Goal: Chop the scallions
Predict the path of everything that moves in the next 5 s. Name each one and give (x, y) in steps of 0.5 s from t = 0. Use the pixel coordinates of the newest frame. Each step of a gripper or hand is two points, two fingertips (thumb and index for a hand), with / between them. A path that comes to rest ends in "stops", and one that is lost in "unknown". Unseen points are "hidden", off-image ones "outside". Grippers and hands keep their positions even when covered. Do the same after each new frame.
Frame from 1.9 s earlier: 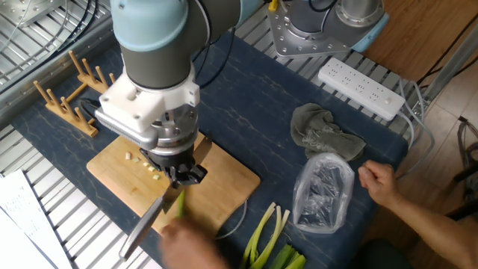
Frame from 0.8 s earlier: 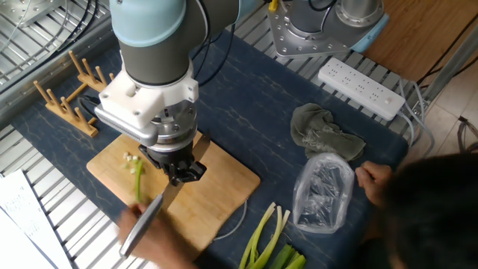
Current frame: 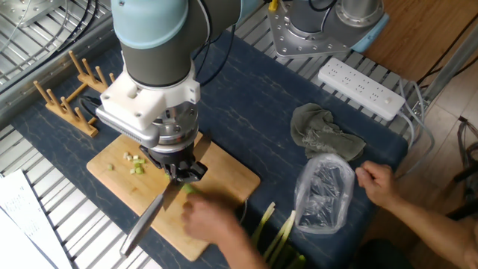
steel kitchen knife: (170, 191) (161, 187) (154, 185) (152, 185) (155, 185) (156, 185) (157, 183) (158, 180) (159, 181) (159, 182) (162, 185)
hand on the left: (199, 194)/(189, 196) (310, 251)/(292, 256) outside outside outside outside outside outside outside outside outside
hand on the right: (357, 170)/(364, 165) (360, 170)/(365, 164) outside outside outside (362, 168)/(360, 176) (360, 170)/(361, 174) stops
gripper: (178, 179)/(178, 179) (172, 175)/(171, 174) (161, 174)/(160, 173) (160, 174)/(159, 174) (163, 174)/(163, 173) (164, 174)/(164, 173) (165, 172)/(164, 172) (167, 168)/(166, 167) (167, 166)/(167, 165) (167, 172)/(166, 172) (166, 183)/(166, 183)

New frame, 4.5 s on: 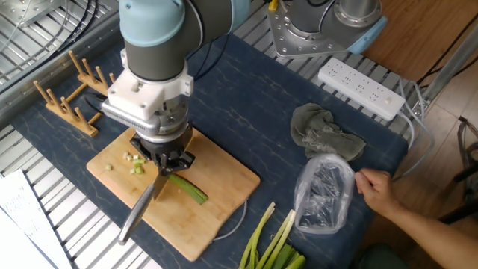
steel kitchen knife: (159, 182) (162, 185) (166, 189) (169, 192) (169, 193) (170, 194) (169, 198) (167, 200) (165, 193) (169, 191) (169, 187)
dark green scallion stalk: (184, 186) (188, 189) (191, 191) (195, 194) (195, 195) (194, 197) (194, 202) (194, 209) stops
light green scallion stalk: (187, 183) (191, 186) (194, 190) (198, 193) (198, 193) (198, 194) (198, 198) (198, 203) stops
gripper: (167, 172)/(166, 172) (166, 183)/(166, 182) (169, 186)/(168, 186) (175, 181)/(175, 181) (180, 179)/(179, 178) (179, 181)/(178, 180) (178, 188)/(177, 188) (175, 193)/(175, 192) (173, 184)/(172, 184) (177, 178)/(177, 177) (178, 175)/(177, 175)

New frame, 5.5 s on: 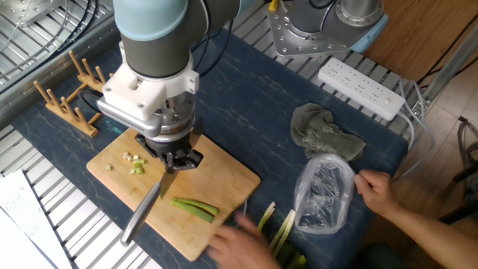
steel kitchen knife: (164, 179) (161, 176) (161, 177) (157, 176) (153, 174) (149, 173) (149, 175) (151, 175) (150, 179) (149, 183) (148, 186)
dark green scallion stalk: (193, 210) (185, 200) (178, 186) (177, 186) (176, 186) (176, 186) (176, 186) (176, 186) (174, 191) (172, 195) (170, 199)
light green scallion stalk: (196, 203) (190, 197) (184, 180) (183, 179) (183, 178) (183, 178) (183, 178) (183, 179) (182, 184) (182, 190) (181, 194)
hand on the left: (238, 215)/(219, 229) (207, 203)/(194, 205) (196, 191)/(183, 192) (238, 198)/(219, 200) (280, 205)/(256, 209) (334, 248)/(310, 254) outside outside outside outside outside
gripper: (174, 168)/(173, 168) (169, 164)/(168, 164) (168, 165)/(168, 165) (166, 164)/(166, 164) (161, 162)/(161, 162) (157, 163)/(156, 163) (156, 165)/(155, 165) (158, 166)/(158, 166) (159, 168)/(158, 167) (156, 175)/(156, 175) (155, 177)/(155, 177)

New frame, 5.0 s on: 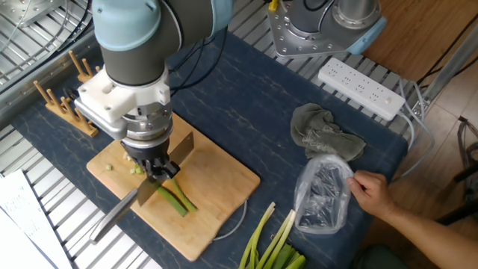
steel kitchen knife: (148, 186) (156, 173) (162, 175) (164, 177) (161, 185) (160, 186) (159, 185) (163, 182) (165, 184) (161, 187) (159, 192)
dark green scallion stalk: (170, 199) (170, 198) (170, 198) (170, 198) (169, 201) (169, 201) (165, 207) stops
gripper: (155, 177)/(155, 177) (161, 166)/(161, 166) (170, 164)/(170, 164) (173, 168)/(172, 167) (171, 173)/(170, 173) (165, 184)/(164, 183) (167, 176)/(167, 176) (171, 170)/(171, 170) (173, 170)/(172, 170) (172, 174)/(171, 174) (169, 181)/(168, 181)

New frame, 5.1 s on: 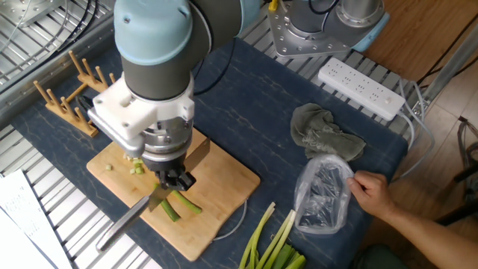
steel kitchen knife: (158, 194) (155, 187) (156, 190) (156, 191) (155, 188) (154, 184) (155, 182) (156, 182) (155, 186) (152, 189) (152, 191)
light green scallion stalk: (185, 200) (185, 200) (186, 200) (184, 200) (178, 198) (173, 200) stops
hand on the left: outside (321, 267)/(306, 262) (219, 223)/(194, 233) (187, 207)/(168, 216) (175, 205)/(163, 217) (176, 206)/(163, 210) (175, 206)/(164, 211) (175, 205)/(165, 212) (234, 225)/(221, 232) (321, 256)/(305, 262) outside
gripper: (168, 183)/(167, 183) (164, 180)/(164, 179) (166, 183)/(165, 183) (165, 185)/(165, 184) (164, 182)/(164, 182) (163, 177)/(163, 177) (163, 173)/(162, 172) (165, 175)/(165, 175) (164, 179)/(163, 178) (161, 183)/(160, 182) (158, 186)/(158, 186)

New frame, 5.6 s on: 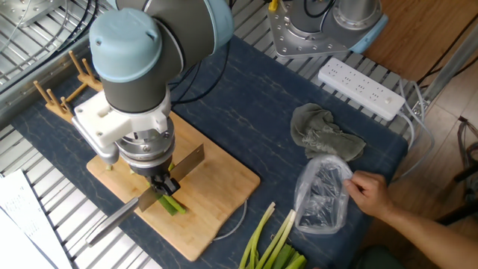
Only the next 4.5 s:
steel kitchen knife: (151, 194) (151, 194) (152, 194) (157, 189) (159, 191) (159, 198) stops
gripper: (157, 188)/(157, 188) (157, 189)/(157, 188) (159, 187)/(159, 186) (167, 181)/(167, 180) (169, 186)/(169, 186) (168, 191)/(167, 191) (166, 194)/(165, 194) (165, 196)/(164, 195) stops

